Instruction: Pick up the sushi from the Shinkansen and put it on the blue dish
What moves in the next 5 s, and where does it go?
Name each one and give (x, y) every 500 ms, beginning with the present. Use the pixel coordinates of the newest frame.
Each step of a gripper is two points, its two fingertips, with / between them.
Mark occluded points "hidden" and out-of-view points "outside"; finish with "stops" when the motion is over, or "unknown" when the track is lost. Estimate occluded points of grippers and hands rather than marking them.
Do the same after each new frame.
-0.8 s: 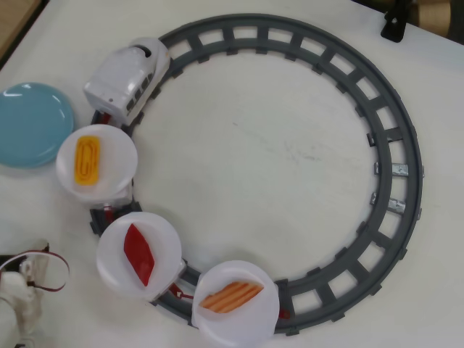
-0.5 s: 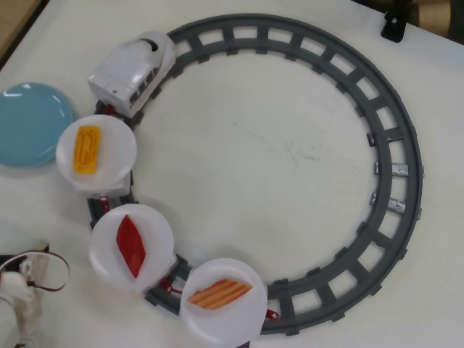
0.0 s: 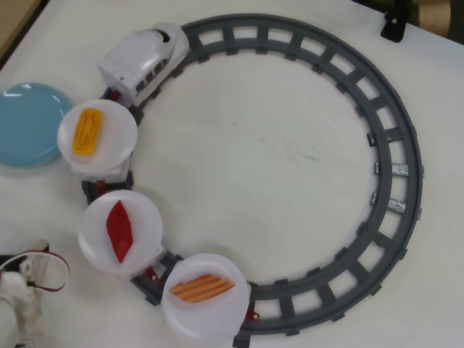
orange striped salmon sushi: (202, 289) (185, 281) (170, 271) (154, 260) (142, 248) (131, 234) (120, 220) (112, 205) (107, 188) (102, 162) (54, 141)
red tuna sushi: (120, 231) (110, 215) (104, 198) (99, 182) (96, 166) (95, 148) (96, 132) (99, 116) (103, 100) (109, 87) (116, 73)
yellow egg sushi: (87, 132) (91, 115) (95, 99) (102, 84) (110, 69) (120, 57) (130, 43) (142, 33) (154, 23) (167, 16) (181, 9)
white toy Shinkansen train with plates: (139, 183) (136, 172) (135, 160) (136, 147) (138, 135) (141, 123) (146, 111) (152, 100) (159, 90) (166, 81) (175, 73)
white robot gripper: (48, 244)/(45, 242) (48, 244)/(45, 242) (39, 238)/(36, 234) (29, 222)/(27, 216) (20, 220)/(20, 194) (45, 216)/(47, 181) (78, 213)/(84, 174) (87, 209)/(94, 176) (95, 200)/(102, 173) (90, 170)/(97, 150) (42, 149)/(48, 129)

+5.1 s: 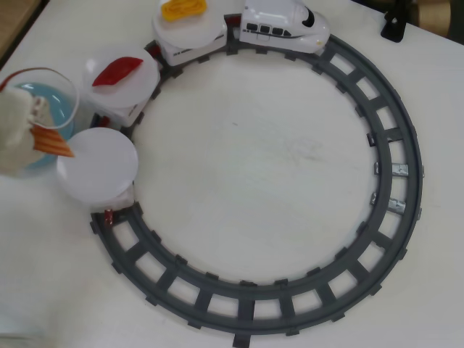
orange striped salmon sushi: (45, 139) (10, 141) (19, 131) (22, 132) (23, 129) stops
red tuna sushi: (117, 71) (126, 58) (137, 46) (149, 36) (162, 26) (177, 17) (191, 12) (206, 7) (222, 4) (238, 3) (255, 3)
yellow egg sushi: (183, 8) (199, 3) (215, 0) (232, 0) (249, 0) (267, 0) (284, 1) (300, 3) (315, 7) (331, 12) (345, 19)
white toy Shinkansen train with plates: (176, 72) (185, 66) (196, 61) (207, 55) (219, 52) (232, 48) (245, 48) (257, 48) (269, 49) (282, 52) (294, 55)
white robot gripper: (34, 148)/(40, 128) (3, 153)/(7, 130) (12, 141)/(15, 120) (15, 143)/(19, 122) (17, 142)/(20, 117) (16, 136)/(20, 107) outside outside (18, 245)/(17, 240) (28, 254)/(26, 249) (33, 257)/(31, 253)

